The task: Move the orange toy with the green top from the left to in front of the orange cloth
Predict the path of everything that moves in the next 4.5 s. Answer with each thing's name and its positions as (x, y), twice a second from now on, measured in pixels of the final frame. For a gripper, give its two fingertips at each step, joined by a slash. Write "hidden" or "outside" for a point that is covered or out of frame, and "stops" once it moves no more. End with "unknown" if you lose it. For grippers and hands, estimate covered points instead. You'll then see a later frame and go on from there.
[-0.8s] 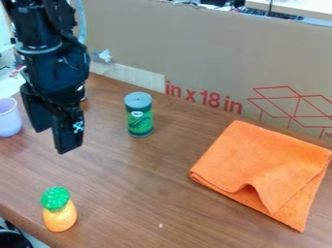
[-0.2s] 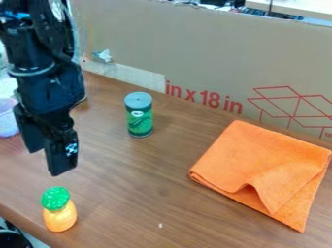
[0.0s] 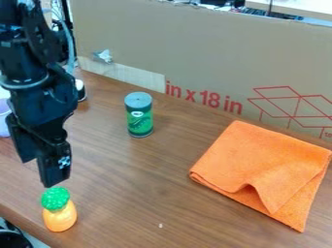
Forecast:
orange toy with green top: (59, 210) (59, 210) (66, 205) (84, 192) (101, 180) (133, 179) (209, 236) (218, 245) (220, 246) (221, 246)
black robot gripper: (30, 160)/(56, 183) (30, 176)/(55, 201) (38, 184)/(61, 208) (58, 176)/(78, 199) (77, 169)/(96, 191) (111, 172)/(129, 193) (187, 221)/(211, 246) (199, 233)/(223, 246) (200, 214)/(225, 245) (154, 162)/(180, 196)

